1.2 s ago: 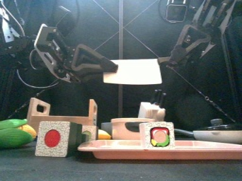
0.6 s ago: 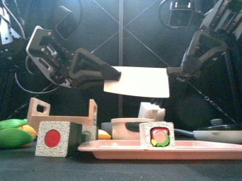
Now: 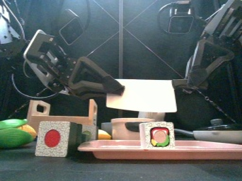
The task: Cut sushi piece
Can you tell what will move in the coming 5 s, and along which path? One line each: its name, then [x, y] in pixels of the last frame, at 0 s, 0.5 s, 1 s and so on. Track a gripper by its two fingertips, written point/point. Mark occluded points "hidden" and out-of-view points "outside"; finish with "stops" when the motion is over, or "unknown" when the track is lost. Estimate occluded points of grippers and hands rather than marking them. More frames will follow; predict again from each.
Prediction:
toy cleaver with white blade: [146, 94] [146, 101] [147, 104] [146, 105] [146, 104] [146, 104] [146, 96] [146, 98] [146, 99] [146, 105] [146, 113]
left gripper: [124, 89]/[122, 91] [124, 95]/[123, 97] [125, 98]/[123, 100] [124, 99]/[122, 102] [124, 99]/[122, 101] [124, 99]/[122, 101] [125, 90]/[123, 92] [125, 91]/[123, 94] [124, 93]/[123, 95] [124, 98]/[122, 101] [124, 106]/[122, 109]
right gripper: [193, 86]/[187, 89] [195, 93]/[189, 97] [195, 97]/[190, 99] [194, 96]/[189, 98] [194, 94]/[188, 97] [194, 94]/[188, 97] [194, 88]/[188, 91] [194, 91]/[188, 94] [195, 93]/[189, 96] [195, 99]/[189, 101] [195, 106]/[189, 108]

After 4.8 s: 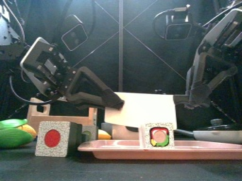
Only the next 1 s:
toy cleaver with white blade: [146, 110] [146, 119] [147, 127]
left gripper: [124, 103]/[122, 105] [124, 112]/[122, 114] [124, 121]/[122, 123]
right gripper: [195, 103]/[189, 106] [196, 110]/[190, 112] [197, 117]/[191, 119]

